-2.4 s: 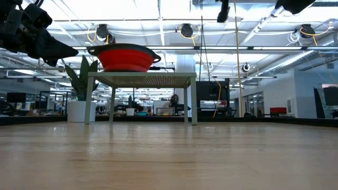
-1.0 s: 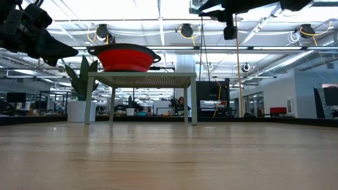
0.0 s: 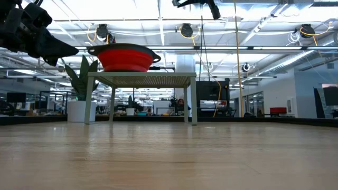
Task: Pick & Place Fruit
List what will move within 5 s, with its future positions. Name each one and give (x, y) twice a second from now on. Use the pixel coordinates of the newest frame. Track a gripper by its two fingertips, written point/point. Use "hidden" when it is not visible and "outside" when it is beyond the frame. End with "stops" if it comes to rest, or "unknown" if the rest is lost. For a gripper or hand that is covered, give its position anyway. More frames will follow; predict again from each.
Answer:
small pale object: (175, 3) (176, 7) (177, 12) (175, 7) (173, 14) (172, 44) (178, 55) (177, 60) (176, 65) (175, 69) (176, 69)
robot's right gripper: (177, 6)/(178, 8) (183, 24)/(184, 26) (178, 14)/(179, 16) (177, 10)/(178, 12) (175, 18)/(176, 21) (173, 48)/(174, 50) (177, 60)/(179, 61) (175, 66)/(176, 67) (175, 69)/(176, 70) stops

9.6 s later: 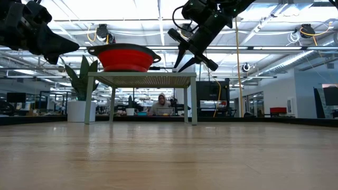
robot's right gripper: (174, 72)/(177, 74) (175, 66)/(178, 68) (184, 50)/(184, 50) (193, 28)/(193, 28) (224, 24)/(224, 24) (253, 30)/(253, 30) (262, 25)/(262, 25) (262, 43)/(262, 43) (263, 58)/(263, 58) (260, 62)/(260, 62) (260, 63)/(260, 63)

